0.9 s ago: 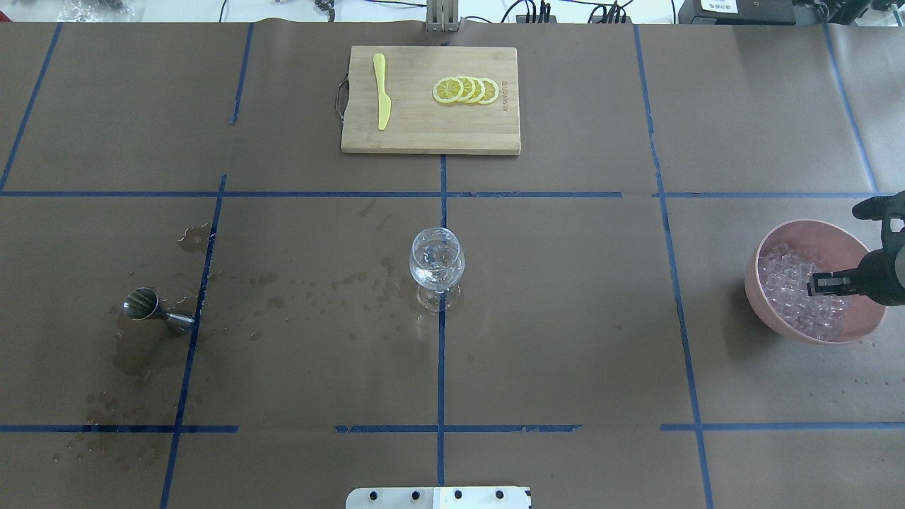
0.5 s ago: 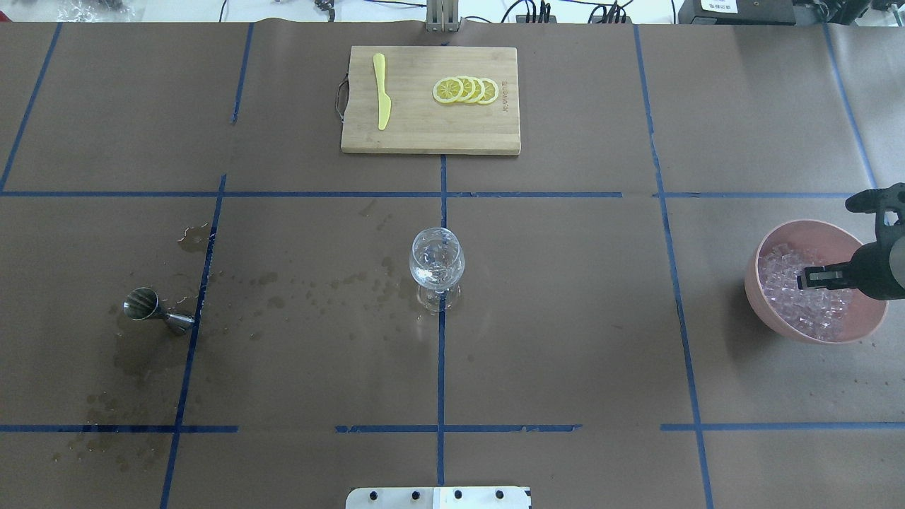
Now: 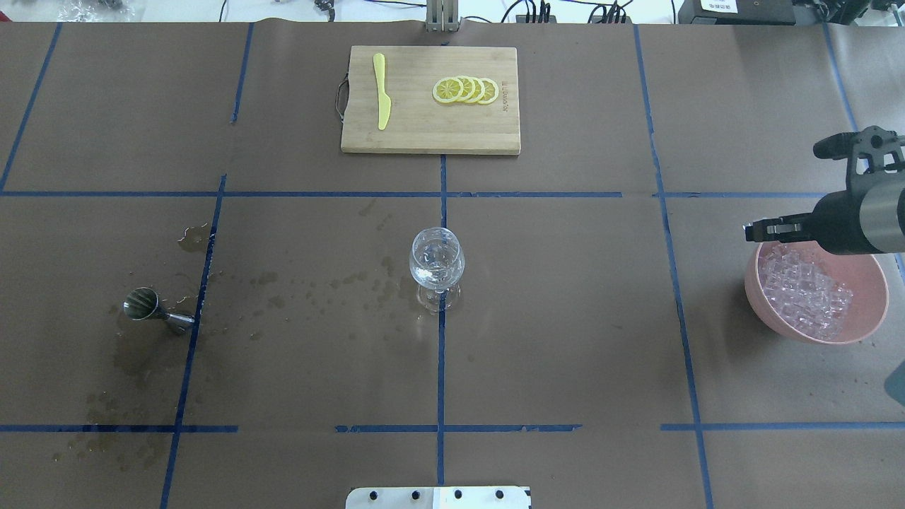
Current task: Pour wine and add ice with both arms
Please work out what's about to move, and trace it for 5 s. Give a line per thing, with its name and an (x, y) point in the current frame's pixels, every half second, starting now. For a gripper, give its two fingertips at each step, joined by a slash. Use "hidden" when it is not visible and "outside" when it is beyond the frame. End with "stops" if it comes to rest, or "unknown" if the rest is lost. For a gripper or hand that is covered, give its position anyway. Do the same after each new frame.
clear ice cube: (776, 253) (658, 246) (540, 239) (465, 242) (444, 251) (439, 254) stops
robot's right gripper: (729, 234)/(743, 233) (604, 198)/(620, 199) (490, 220)/(508, 223) (442, 235)/(460, 237) (427, 247)/(447, 249) (404, 247)/(467, 254) (463, 198)/(530, 203) (663, 136)/(726, 128) (888, 170)/outside outside outside

